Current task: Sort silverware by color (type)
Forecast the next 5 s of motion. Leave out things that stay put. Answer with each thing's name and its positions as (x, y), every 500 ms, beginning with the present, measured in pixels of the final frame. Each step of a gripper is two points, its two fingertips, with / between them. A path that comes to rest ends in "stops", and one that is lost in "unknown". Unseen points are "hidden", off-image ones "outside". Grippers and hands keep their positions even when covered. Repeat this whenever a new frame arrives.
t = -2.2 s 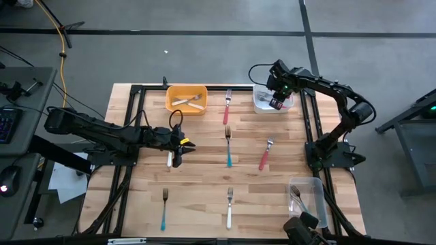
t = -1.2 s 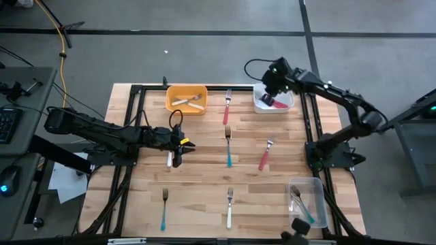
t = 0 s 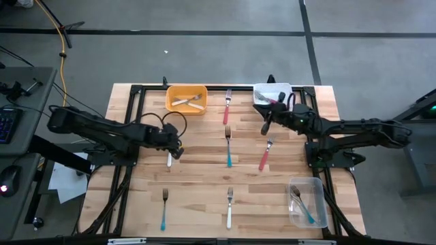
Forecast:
white-handled fork: (170, 148) (170, 148) (171, 149) (175, 150) (178, 139) (181, 109) (185, 100) stops
robot's left gripper: (174, 141)/(179, 145) (170, 144)/(176, 148) (170, 145)/(175, 149) (175, 152)/(176, 153) (183, 147)/(183, 147) (186, 109)/(186, 109) (190, 98)/(190, 98) (191, 98)/(191, 99) (198, 96)/(199, 97) (204, 113)/(204, 114) (201, 125)/(201, 125)
robot's right gripper: (253, 106)/(253, 106) (259, 113)/(259, 113) (259, 113)/(259, 113) (259, 113)/(259, 113) (259, 113)/(259, 113) (259, 114)/(259, 114) (259, 114)/(259, 114) (259, 114)/(259, 114) (258, 114)/(258, 114) (246, 111)/(246, 111) (229, 103)/(234, 100)

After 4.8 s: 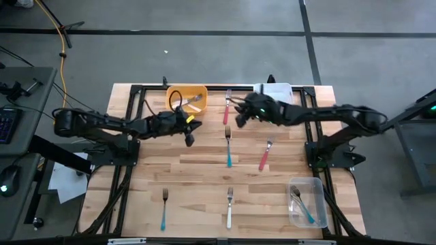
red-handled fork: (227, 107) (227, 107) (228, 107) (231, 107) (234, 106) (247, 99) (264, 92) (267, 95) (271, 98) (272, 99) (273, 100)
robot's left gripper: (202, 122)/(202, 123) (201, 125)/(201, 126) (201, 125)/(202, 126) (201, 125)/(202, 126) (201, 125)/(201, 126) (201, 125)/(201, 126) (201, 126)/(201, 127) (201, 126)/(201, 127) (201, 126)/(201, 127) (202, 132)/(203, 133) (203, 144)/(203, 145)
robot's right gripper: (235, 107)/(238, 105) (226, 102)/(232, 99) (224, 107)/(230, 105) (230, 109)/(234, 108) (233, 111)/(235, 110) (237, 102)/(238, 101) (267, 85)/(267, 84) (274, 97)/(275, 95) (274, 98)/(275, 95) (266, 96)/(268, 94) (243, 125)/(244, 123)

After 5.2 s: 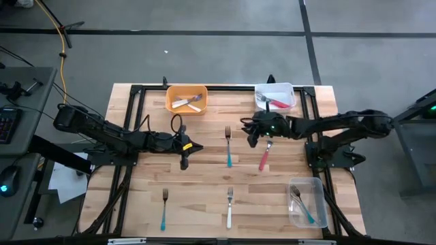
teal-handled fork: (228, 146) (228, 146) (228, 146) (228, 146) (235, 152) (244, 160) (277, 184) (306, 204) (313, 205) stops
robot's right gripper: (241, 128)/(243, 126) (232, 127)/(235, 122) (227, 129)/(230, 124) (224, 135)/(227, 130) (222, 133)/(222, 132) (231, 137)/(231, 137) (268, 161)/(268, 161) (294, 179)/(294, 179) (300, 184)/(300, 184) (300, 187)/(301, 184) (295, 179)/(295, 179)

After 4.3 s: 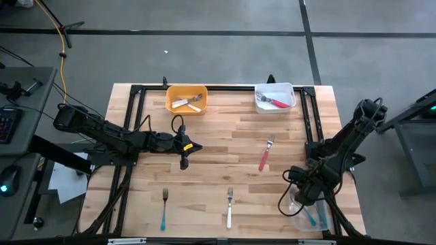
teal-handled fork: (315, 205) (311, 205) (308, 205) stops
red-handled fork: (266, 153) (266, 153) (266, 153) (266, 153) (266, 153) (266, 153) (266, 153) (267, 153) (270, 152) (271, 148) (274, 119)
robot's left gripper: (202, 147)/(202, 148) (202, 147)/(202, 148) (202, 148)/(202, 148) (201, 149)/(201, 149) (196, 160)/(196, 161) (196, 157)/(196, 158) stops
robot's right gripper: (300, 186)/(301, 185) (300, 186)/(301, 183) (275, 168)/(275, 168) (247, 153)/(247, 153) (247, 129)/(247, 129) (255, 142)/(258, 139) (266, 144)/(272, 142) (265, 148)/(271, 147) (269, 147)/(271, 146) (267, 146)/(267, 146) (264, 118)/(264, 118)

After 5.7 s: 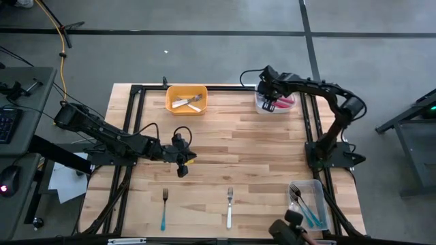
white-handled fork: (230, 208) (230, 208) (230, 208) (230, 208) (230, 208) (230, 208) (230, 208) (229, 210) (223, 195) (208, 153) (194, 112)
robot's left gripper: (196, 155)/(196, 156) (197, 155)/(197, 156) (212, 165)/(212, 166) (223, 181)/(223, 183) (227, 183)/(227, 189) (229, 186)/(229, 192) (231, 188)/(231, 194) (230, 193)/(230, 196) (228, 190)/(228, 190) (213, 146)/(213, 146) (184, 101)/(184, 101)
robot's right gripper: (268, 97)/(269, 96) (268, 97)/(269, 93) (252, 101)/(253, 101) (240, 113)/(240, 113) (239, 115)/(239, 115) stops

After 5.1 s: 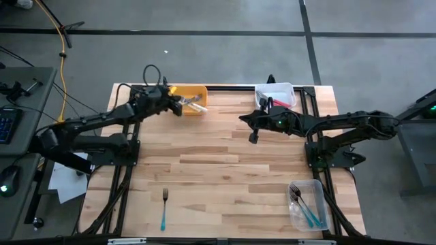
teal-handled fork: (164, 209) (164, 209) (164, 209) (164, 209) (164, 209) (164, 209) (164, 210) (164, 213) (164, 215) (174, 211) (206, 185)
robot's left gripper: (181, 97)/(181, 97) (177, 94)/(177, 94) (180, 96)/(181, 97) (175, 92)/(178, 94) (181, 119)/(182, 120) (180, 157)/(180, 158) (170, 180)/(170, 185) (165, 186)/(165, 194) (164, 196)/(164, 197) (170, 196)/(170, 196) (195, 169)/(196, 169)
robot's right gripper: (239, 118)/(239, 118) (239, 118)/(239, 118) (239, 118)/(239, 118) (239, 118)/(239, 118) (239, 118)/(239, 118) (239, 117)/(239, 117) (236, 124)/(236, 124) (233, 125)/(233, 125) (233, 125)/(233, 125) (233, 125)/(233, 125) (227, 153)/(228, 147)

